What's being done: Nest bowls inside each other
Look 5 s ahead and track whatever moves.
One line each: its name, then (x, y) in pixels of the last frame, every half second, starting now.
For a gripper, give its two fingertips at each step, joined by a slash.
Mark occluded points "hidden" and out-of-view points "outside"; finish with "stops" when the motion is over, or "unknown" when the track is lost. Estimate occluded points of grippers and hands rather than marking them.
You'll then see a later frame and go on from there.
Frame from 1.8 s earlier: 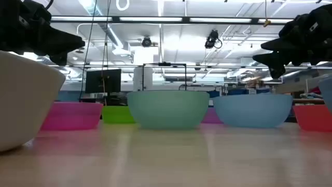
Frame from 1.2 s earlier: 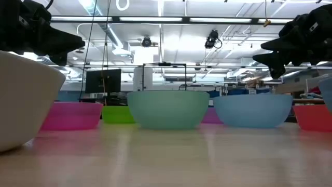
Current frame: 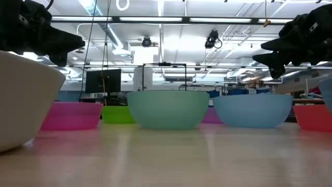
translucent light blue bowl: (253, 110) (253, 110) (253, 110) (253, 110) (253, 110) (253, 110) (253, 110) (253, 110) (251, 110) (244, 92) (181, 32)
robot's left gripper: (84, 43)/(81, 39) (83, 14)/(80, 9) outside outside (117, 24)/(116, 22) (118, 53)/(119, 53) (112, 20)/(112, 16) outside outside outside outside
robot's right gripper: (260, 48)/(253, 58) (256, 26)/(250, 39) (255, 23)/(250, 36) (254, 26)/(250, 39) (244, 17)/(243, 23) (271, 64)/(276, 61) (268, 74)/(276, 73) (265, 103)/(274, 102) (262, 116)/(268, 116) (252, 95)/(252, 95) (189, 55)/(189, 55)

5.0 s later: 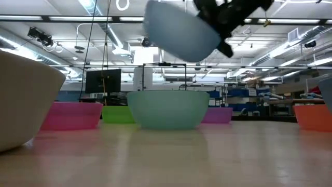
translucent mint green bowl: (168, 110) (168, 110) (169, 104) (173, 106) (175, 109) stops
translucent light blue bowl: (181, 32) (168, 68) (170, 89) (174, 100) (176, 101) (176, 98) (175, 95) stops
robot's left gripper: outside outside outside outside outside outside (101, 4)/(101, 1) (73, 17)/(71, 14) (44, 16)/(38, 7) outside outside
robot's right gripper: (189, 55)/(189, 55) (181, 79)/(181, 79) (186, 95)/(186, 95) (184, 98)/(185, 98) (185, 70)/(190, 73) (180, 91)/(183, 91) (187, 46)/(189, 46) (240, 55)/(242, 56) (283, 30)/(285, 33) (275, 25)/(278, 28) outside

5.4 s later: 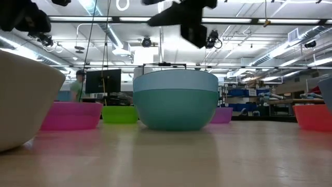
beige bowl: (16, 100) (16, 100) (16, 100) (16, 100) (16, 100) (16, 100) (15, 101) (15, 101) (52, 76) (140, 22) (168, 73)
robot's left gripper: (7, 29)/outside outside outside outside outside outside outside outside outside outside outside
robot's right gripper: (143, 5)/(147, 22) (91, 26)/(102, 42) (61, 49)/(84, 68) (57, 45)/(82, 66) (57, 53)/(83, 73) (51, 47)/(79, 69) (40, 54)/(71, 76) (22, 99)/(54, 114) (43, 85)/(43, 86) (162, 30)/(162, 30) (182, 67)/(182, 68)

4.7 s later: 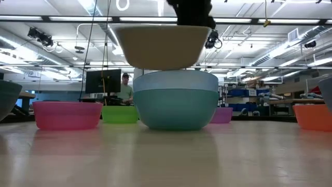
beige bowl: (161, 47) (172, 90) (170, 86) stops
grey-blue bowl: (328, 95) (328, 95) (328, 95) (328, 95) (328, 95) (328, 95) (328, 95) (328, 95) (328, 95) hidden (288, 44)
robot's left gripper: outside outside outside (66, 27)/(62, 24) outside (22, 43)/(11, 40) (28, 44)/(19, 42) (32, 44)/(23, 42) (35, 44)/(27, 42) (37, 43)/(29, 43) (56, 39)/(49, 39)
robot's right gripper: (177, 47)/(177, 47) (185, 83)/(185, 83) (196, 57)/(201, 58) (247, 8)/(252, 12) (261, 39)/(267, 42) (290, 61)/(297, 65) outside outside outside outside outside

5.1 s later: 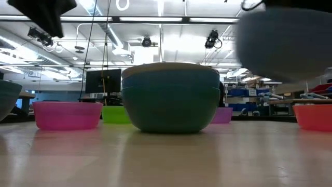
grey-blue bowl: (288, 44) (186, 33) (182, 56) (178, 67) (174, 78) (173, 81) stops
dark green bowl: (5, 99) (5, 99) (5, 99) (5, 99) (5, 99) (5, 99) (5, 99) (5, 93) (25, 55) (118, 9) (153, 38)
robot's left gripper: (63, 37)/(57, 36) (92, 6)/(90, 4) outside (59, 9)/(54, 5) (10, 61)/(1, 58) outside outside outside (15, 64)/(15, 64) (128, 14)/(128, 14) (158, 53)/(158, 53)
robot's right gripper: (293, 58)/(293, 58) (197, 55)/(197, 55) (192, 67)/(193, 69) (204, 49)/(208, 54) (225, 28)/(230, 33) (229, 50)/(235, 53) (229, 60)/(235, 62) (229, 60)/(235, 62) (234, 61)/(239, 62) (235, 23)/(240, 26) (240, 6)/(245, 12)

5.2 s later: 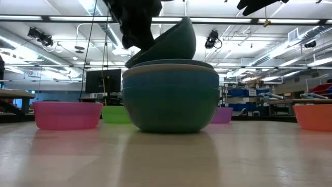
dark green bowl: (167, 50) (166, 68) (169, 68) stops
purple bowl: (212, 115) (212, 115) (212, 115) (212, 115) (212, 115) (212, 115) (212, 115) (212, 115) (215, 115) (219, 115) (222, 115)
robot's left gripper: (157, 56)/(157, 54) (158, 43)/(159, 38) (153, 25)/(153, 21) (122, 0)/outside outside outside outside outside outside (112, 0)/outside (109, 2)/outside
robot's right gripper: (239, 9)/(244, 14) (236, 16)/(241, 21) (221, 23)/(227, 25) (187, 30)/(193, 35) (147, 67)/(154, 72) (154, 80)/(163, 83) (154, 87)/(163, 89) (158, 103)/(166, 104) (163, 109)/(165, 109) (159, 74)/(159, 74) (165, 13)/(165, 13)

